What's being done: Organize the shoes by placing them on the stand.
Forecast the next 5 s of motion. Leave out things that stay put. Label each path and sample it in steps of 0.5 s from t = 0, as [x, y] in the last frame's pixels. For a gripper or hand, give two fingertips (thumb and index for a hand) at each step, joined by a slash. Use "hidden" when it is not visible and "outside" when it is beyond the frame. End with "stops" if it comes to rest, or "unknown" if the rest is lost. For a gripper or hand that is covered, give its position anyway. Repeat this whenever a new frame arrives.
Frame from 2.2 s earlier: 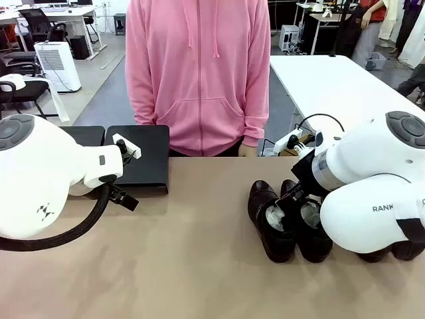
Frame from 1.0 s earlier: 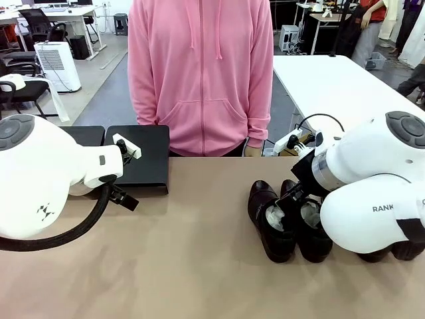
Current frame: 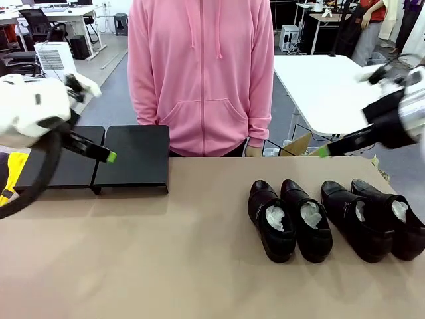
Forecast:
black leather shoe: [357, 221] [357, 221] [357, 221] [354, 218] [318, 163] [269, 115] [239, 98] [229, 90] [224, 87] [227, 87] [231, 85]
brown wooden shoe brush: hidden hidden hidden hidden hidden hidden hidden [177, 102] [208, 75] [214, 74] [217, 72]
hand in image on the left: outside outside outside outside outside outside outside [177, 95]/[173, 106] [212, 63]/[205, 77] [221, 61]/[212, 74] [223, 58]/[215, 72]
hand in image on the right: [247, 159]/[254, 165] [269, 156]/[278, 158] [313, 185]/[341, 184] [329, 202]/[367, 197] [298, 163]/[324, 150] [257, 127]/[273, 114] [231, 115]/[246, 107] [226, 106]/[233, 104] [228, 99]/[224, 103] [232, 99]/[228, 103] [236, 98]/[230, 101]
robot's left gripper: [110, 157]/[83, 142] [45, 130]/[21, 120] [34, 127]/[10, 117] stops
robot's right gripper: [348, 142]/[323, 150] [402, 128]/[380, 131] [414, 135]/[393, 136] [415, 135]/[393, 136] [415, 135]/[393, 136] [415, 135]/[393, 136] [394, 137]/[369, 141] [388, 147]/[358, 152] [365, 149]/[333, 158] [346, 173]/[308, 184] [331, 191]/[305, 199]

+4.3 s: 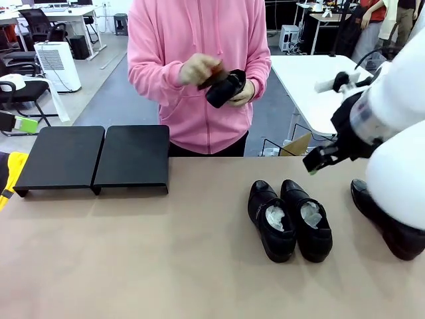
black leather shoe: [226, 88] [229, 86] [233, 83] [230, 83] [229, 84] [227, 81] [230, 99] [229, 108] [228, 110] stops
brown wooden shoe brush: [212, 75] [216, 73] [219, 71] [216, 73] [215, 73] [213, 63] [214, 77] [221, 94] [223, 95] stops
hand in image on the left: [220, 62]/[211, 74] [222, 59]/[214, 72] [224, 57]/[217, 71] [221, 61]/[214, 74] [220, 63]/[213, 75] [218, 55]/[211, 70] [223, 72]/[212, 83] [238, 87]/[226, 93] [238, 88]/[227, 95] [238, 89]/[227, 96] [235, 90]/[226, 99]
hand in image on the right: [231, 100]/[228, 103] [234, 98]/[229, 102] [238, 97]/[231, 101] [235, 97]/[229, 101] [234, 97]/[229, 101] [237, 93]/[234, 100] [247, 96]/[249, 102] [244, 99]/[247, 103] [244, 100]/[248, 104] stops
robot's right gripper: [350, 158]/[312, 168] [337, 189]/[303, 199] [330, 196]/[306, 201] [312, 206]/[289, 209] [311, 207]/[288, 210] [303, 212]/[280, 213] [298, 220]/[275, 221] [296, 224]/[273, 224] [292, 225]/[270, 224] [292, 224]/[272, 223] [286, 224]/[280, 224]

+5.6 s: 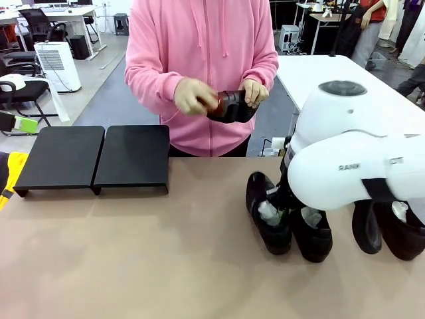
black leather shoe: [269, 213] [236, 200] [192, 233] [186, 240] [182, 251] stops
black leather shoe: [230, 107] [233, 94] [247, 84] [255, 75] [263, 73] [270, 73] [268, 75] [266, 77] [271, 78] [267, 81] [265, 83]
brown wooden shoe brush: [209, 102] [212, 87] [230, 70] [235, 66] [233, 75] [234, 78] [241, 72] [240, 72] [238, 73] [239, 72] [246, 67]
hand in image on the left: [216, 95]/[214, 108] [212, 77]/[211, 93] [233, 63]/[228, 78] [237, 58]/[232, 75] [237, 69]/[233, 83] [238, 69]/[239, 79] [244, 61]/[245, 71] [246, 60]/[238, 75] [245, 65]/[237, 80] [250, 60]/[241, 73] [258, 53]/[249, 65]
hand in image on the right: [247, 101]/[250, 105] [250, 100]/[246, 107] [260, 93]/[252, 99] [252, 96]/[241, 92] [248, 82]/[245, 89] [256, 81]/[252, 89] [253, 83]/[247, 91] [259, 86]/[252, 92] [269, 88]/[258, 93] [268, 92]/[262, 97] [277, 98]/[268, 99]
robot's left gripper: [32, 127]/[8, 117] [32, 127]/[7, 117] [32, 127]/[7, 117] [32, 127]/[7, 117] [32, 127]/[7, 117] [32, 127]/[7, 117] [32, 127]/[7, 117] [32, 127]/[7, 117] [86, 146]/[63, 131] [135, 173]/[102, 166] [148, 184]/[114, 176]
robot's right gripper: [284, 216]/[283, 216] [254, 202]/[252, 202] [205, 239]/[203, 239] [199, 247]/[198, 247] [200, 255]/[184, 253] [214, 243]/[181, 239] [217, 243]/[180, 239] [218, 244]/[181, 239] [244, 234]/[206, 227] [316, 210]/[274, 198] [327, 207]/[286, 193]

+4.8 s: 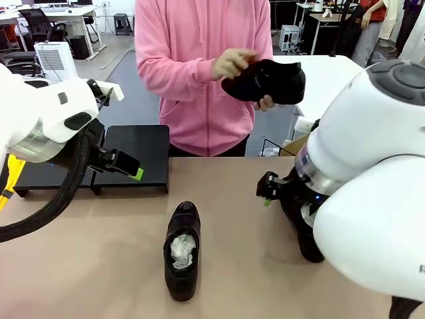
black leather shoe: [182, 251] [182, 251] [182, 251] [182, 251] [182, 251] [182, 251] [182, 251] [184, 251] [181, 248] [152, 225] [103, 191]
black leather shoe: [264, 82] [266, 84] [268, 86] [256, 89] [258, 89] [262, 90] [263, 90] [268, 87] [273, 84] [272, 84] [266, 90]
brown wooden shoe brush: [244, 66] [249, 67] [238, 84] [255, 66] [257, 66] [249, 75] [243, 80] [240, 83] [238, 85] [231, 87] [209, 95]
hand in image on the left: [256, 54]/[247, 66] [262, 51]/[252, 63] [251, 73]/[242, 82] [269, 52]/[258, 62] [269, 52]/[258, 64] [261, 63]/[252, 72] [254, 69]/[249, 77] [246, 73]/[246, 85] [240, 76]/[245, 90] [233, 78]/[237, 92] [211, 86]/[213, 101]
hand in image on the right: [267, 96]/[262, 100] [292, 100]/[278, 97] [299, 86]/[288, 93] [287, 90]/[274, 97] [288, 94]/[274, 98] [291, 93]/[279, 98] [285, 90]/[276, 97] [273, 90]/[267, 98] [266, 90]/[261, 99] [270, 88]/[262, 98] [271, 85]/[255, 102]
robot's left gripper: [138, 174]/[104, 166] [193, 203]/[153, 200] [218, 213]/[178, 218] [224, 239]/[185, 242] [232, 245]/[193, 248] [222, 246]/[185, 250] [216, 250]/[188, 252] [205, 252]/[196, 253] [202, 252]/[200, 252] [167, 216]/[165, 217] [66, 154]/[63, 154]
robot's right gripper: [308, 213]/[266, 202] [361, 199]/[319, 181] stops

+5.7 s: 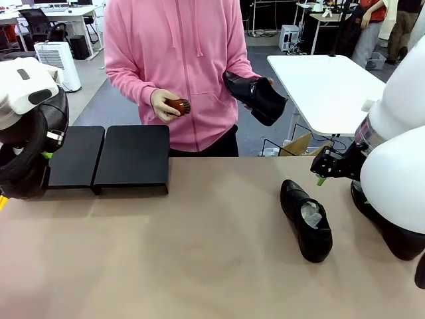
black leather shoe: [34, 144] [23, 137] [19, 121] [14, 120] [28, 122] [36, 126] [38, 134] [39, 140] [39, 144] stops
black leather shoe: [256, 97] [269, 109] [314, 156] [341, 205] [350, 223] stops
brown wooden shoe brush: [177, 107] [187, 105] [201, 107] [205, 111] [205, 112] [199, 113] [192, 113] [195, 113] [203, 115] stops
hand in image on the left: [179, 98]/[179, 114] [189, 97]/[190, 113] [203, 98]/[204, 115] [206, 103]/[204, 119] [207, 104]/[203, 120] [200, 105]/[198, 122] [193, 105]/[193, 123] [196, 105]/[197, 123] [204, 107]/[204, 125] stops
hand in image on the right: [272, 80]/[246, 106] [269, 89]/[261, 112] [303, 138]/[326, 139] [318, 181]/[348, 178] [322, 192]/[353, 187] [295, 168]/[309, 169] [249, 153]/[255, 156] [251, 152]/[257, 155] [262, 150]/[267, 154] [339, 182]/[362, 180] [336, 172]/[360, 164]
robot's left gripper: [47, 153]/[45, 153] [34, 147]/[32, 147] [31, 128]/[29, 128] [21, 129]/[19, 128] [36, 128]/[34, 128] [46, 132]/[44, 132] [47, 137]/[46, 137] [47, 144]/[46, 144] [46, 144]/[44, 144] [49, 141]/[34, 139] [45, 133]/[30, 132]
robot's right gripper: [364, 199]/[322, 182] [364, 199]/[322, 182] [364, 199]/[322, 182] [352, 193]/[303, 179] [335, 208]/[284, 196] [338, 205]/[288, 192] stops

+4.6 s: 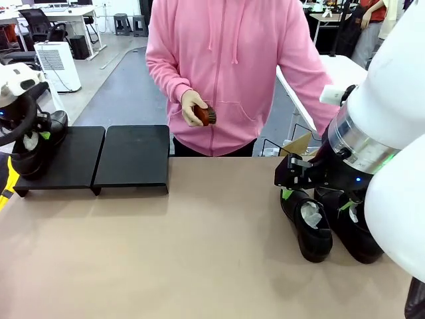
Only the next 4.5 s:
black leather shoe: hidden hidden hidden [286, 116] [242, 104] [232, 101] [223, 97] [232, 93] [235, 88] [233, 87]
brown wooden shoe brush: [205, 115] [204, 114] [204, 113] [198, 111] [187, 108] [197, 99] [216, 81] [228, 75] [219, 79] [220, 76]
hand in image on the left: [207, 106]/[202, 124] [206, 106]/[203, 124] [205, 106]/[204, 123] [199, 104]/[199, 121] [189, 100]/[188, 117] [200, 89]/[197, 106] [222, 69]/[214, 82] [238, 65]/[228, 76] [223, 67]/[214, 81] [224, 63]/[214, 76]
hand in image on the right: [358, 190]/[385, 186] [331, 168]/[354, 158] [304, 146]/[323, 130] [269, 119]/[280, 115] [230, 90]/[232, 117] [228, 95]/[229, 113] [232, 109]/[224, 112] [239, 106]/[233, 110] [237, 103]/[231, 106] [236, 103]/[229, 107]
robot's left gripper: [47, 138]/[32, 137] [47, 135]/[31, 135] [48, 136]/[32, 135] [56, 128]/[40, 128] [69, 161]/[53, 163] [69, 163]/[53, 164] [87, 185]/[72, 189] stops
robot's right gripper: [339, 204]/[288, 192] [339, 204]/[288, 192] [339, 204]/[288, 192] [339, 204]/[288, 192] [339, 204]/[288, 192] [339, 204]/[288, 192] [364, 198]/[314, 188] [353, 217]/[310, 207] [329, 218]/[292, 209] [305, 230]/[271, 228]

